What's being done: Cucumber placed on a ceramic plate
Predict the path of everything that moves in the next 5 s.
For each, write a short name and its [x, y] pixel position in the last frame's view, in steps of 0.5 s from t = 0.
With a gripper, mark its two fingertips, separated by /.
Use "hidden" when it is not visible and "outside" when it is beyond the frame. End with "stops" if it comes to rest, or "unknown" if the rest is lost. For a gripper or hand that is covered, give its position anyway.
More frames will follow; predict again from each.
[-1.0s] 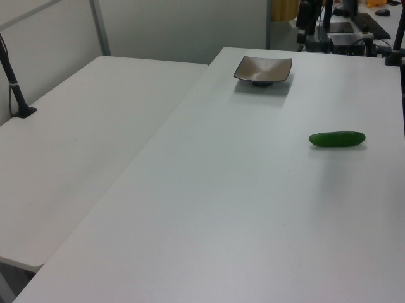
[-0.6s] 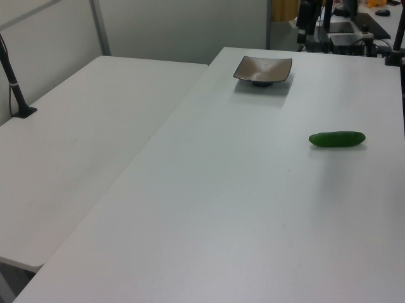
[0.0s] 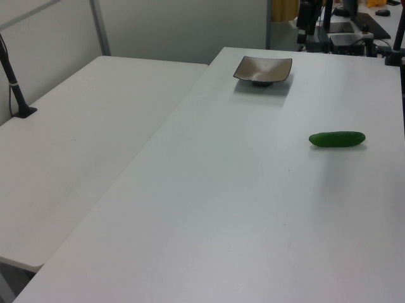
green cucumber: [337, 139] [337, 139] [337, 139] [337, 139] [337, 139] [337, 139] [337, 139] [337, 139] [337, 139] [336, 138] [336, 108]
gripper: [310, 35]/[302, 44] [313, 47]/[306, 56] [323, 62]/[323, 72] [337, 83]/[339, 95] [350, 100]/[358, 114] [341, 115]/[350, 130] [332, 118]/[339, 134] [332, 125]/[339, 141] [334, 135]/[340, 147] [335, 138]/[338, 145] [336, 112]/[339, 119]

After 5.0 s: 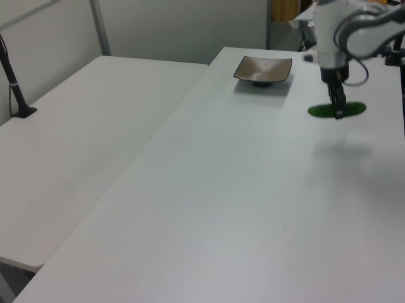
green cucumber: [337, 110] [332, 69] [325, 55] [305, 44] [282, 40] [266, 49] [264, 56] [260, 65] [258, 71] stops
gripper: [336, 114]/[339, 121] [332, 72]/[334, 77] [327, 59]/[328, 64] [303, 47]/[303, 52] [281, 41]/[278, 47] [266, 50]/[263, 56] [264, 56]/[260, 62] [266, 53]/[259, 65] [267, 35]/[258, 49] [278, 12]/[269, 25] [304, 11]/[293, 18]

